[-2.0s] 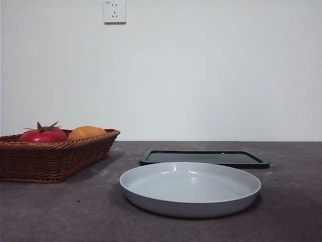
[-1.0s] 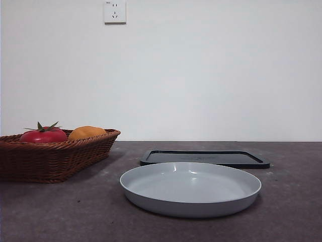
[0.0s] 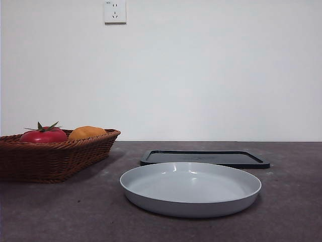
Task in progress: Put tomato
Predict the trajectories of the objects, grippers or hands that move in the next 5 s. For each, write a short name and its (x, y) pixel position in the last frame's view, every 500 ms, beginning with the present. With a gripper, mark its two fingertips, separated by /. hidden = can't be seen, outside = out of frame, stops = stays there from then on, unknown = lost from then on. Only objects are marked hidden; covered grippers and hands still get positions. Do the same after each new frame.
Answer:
red tomato: (44, 145) (44, 145) (44, 145) (44, 145) (45, 145) (47, 145) (48, 146) (51, 117) (82, 65) (145, 97) (184, 168)
left gripper: outside outside (36, 39)/(1, 52) (55, 89)/(19, 99) (65, 121)/(28, 128) (67, 134)/(29, 139) (69, 138)/(32, 142) (69, 107)/(31, 110) (96, 45)/(58, 62) (162, 76)/(123, 94) (203, 152)/(162, 156)

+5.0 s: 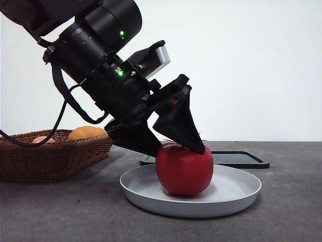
red tomato: (184, 168) (185, 166) (183, 167) (185, 166) (186, 165) (185, 167) (186, 165) (185, 166) (185, 154) (185, 101) (205, 129)
left gripper: (203, 153)/(162, 157) (208, 125)/(171, 135) (138, 28)/(105, 51) outside outside outside outside outside outside outside outside
right gripper: outside outside outside (282, 0)/(308, 37) (259, 4)/(290, 48) (215, 37)/(255, 79) (171, 106)/(217, 121) (160, 153)/(211, 154) (162, 157)/(209, 152) (164, 101)/(204, 104) (189, 130)/(221, 130)

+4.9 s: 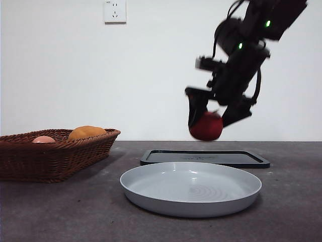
red tomato: (206, 126) (203, 145) stops
right gripper: (190, 127)/(221, 127) (187, 131)/(220, 133) (198, 70)/(232, 79) (236, 0)/(268, 17) (275, 0)/(305, 3) (280, 0)/(309, 20) (278, 0)/(305, 14) outside outside outside outside

